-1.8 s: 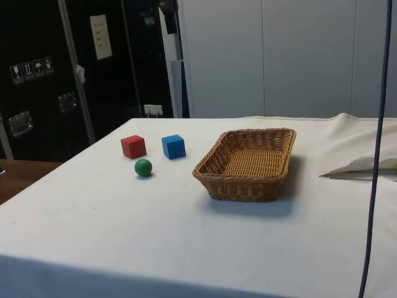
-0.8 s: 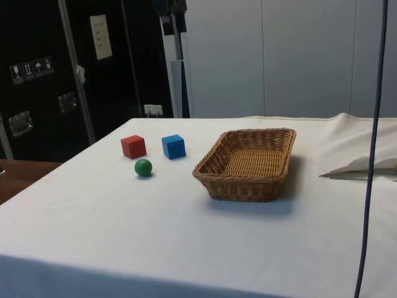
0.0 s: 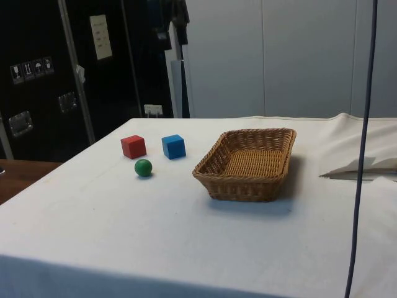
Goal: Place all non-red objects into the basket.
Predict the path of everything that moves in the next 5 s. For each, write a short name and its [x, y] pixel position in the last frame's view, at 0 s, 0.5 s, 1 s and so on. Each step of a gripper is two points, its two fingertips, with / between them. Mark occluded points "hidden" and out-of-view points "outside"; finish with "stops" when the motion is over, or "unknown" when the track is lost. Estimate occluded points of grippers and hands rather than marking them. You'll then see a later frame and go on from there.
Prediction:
black two-finger gripper: [165, 49]/[183, 44] [161, 58]/[182, 51] [159, 74]/[183, 64] [158, 89]/[184, 79] [157, 104]/[186, 95] [156, 121]/[186, 111] [156, 133]/[185, 123] [154, 141]/[183, 130] [156, 143]/[184, 131] [159, 145]/[187, 133] [163, 147]/[184, 136]

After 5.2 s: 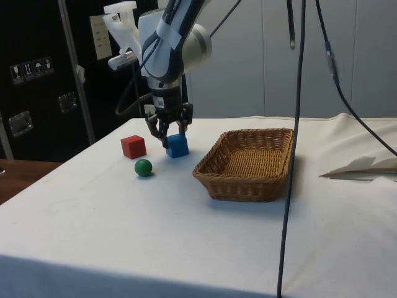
blue cube: [177, 145] [177, 142] [180, 123] [186, 104] [192, 85] [196, 71] [202, 61] [209, 61] [218, 70] [224, 82] [231, 93]
black two-finger gripper: [166, 147]/[182, 137] [166, 143]/[182, 132] [169, 123]/[186, 114] [173, 104]/[190, 96] [180, 86]/[196, 78] [184, 71]/[201, 63] [189, 61]/[206, 54] [197, 60]/[214, 53] [206, 69]/[222, 62] [213, 82]/[227, 73] [221, 93]/[232, 84]

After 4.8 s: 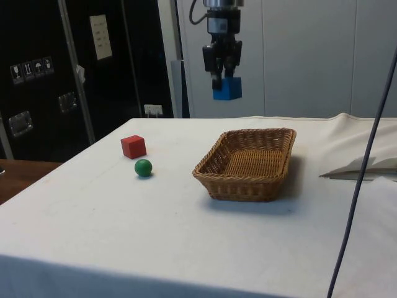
blue cube: [227, 89] [236, 100] [242, 119] [245, 137] [242, 150] [245, 151] stops
black two-finger gripper: [217, 89]/[229, 80] [226, 100]/[237, 91] [233, 120]/[243, 109] [238, 137]/[249, 126] [235, 143]/[251, 130] [230, 132]/[246, 120] [220, 117]/[235, 106] [206, 116]/[221, 104] [191, 119]/[206, 106] [171, 127]/[187, 114] [155, 135]/[172, 121]

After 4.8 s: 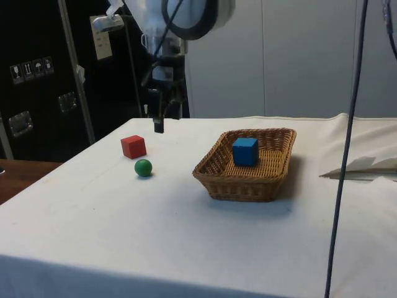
green ball: [143, 168] [143, 168] [143, 168] [143, 168] [143, 168] [143, 168] [143, 168] [144, 161] [145, 153] [147, 142] [155, 122]
black two-finger gripper: [159, 132]/[176, 119] [149, 138]/[166, 125] [139, 145]/[157, 132] [130, 151]/[147, 138] [130, 162]/[147, 150] [133, 170]/[150, 157] [131, 175]/[149, 162] [133, 169]/[148, 157] [135, 160]/[147, 149] [139, 149]/[148, 138] [146, 129]/[155, 119]

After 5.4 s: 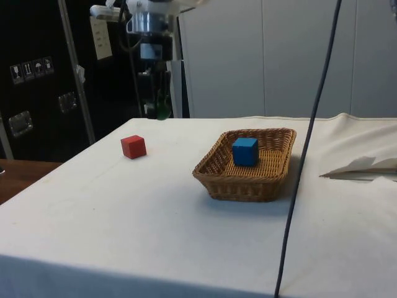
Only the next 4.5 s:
green ball: [162, 111] [172, 107] [190, 104] [206, 114] [221, 123] [236, 143] [239, 154] [239, 167] [238, 174] [236, 175]
black two-finger gripper: [152, 118]/[161, 108] [163, 114]/[171, 104] [181, 112]/[188, 101] [197, 121]/[203, 111] [212, 131]/[218, 120] [227, 151]/[233, 139] [231, 163]/[237, 150] [231, 170]/[238, 154] [227, 165]/[236, 150] [223, 159]/[233, 145]

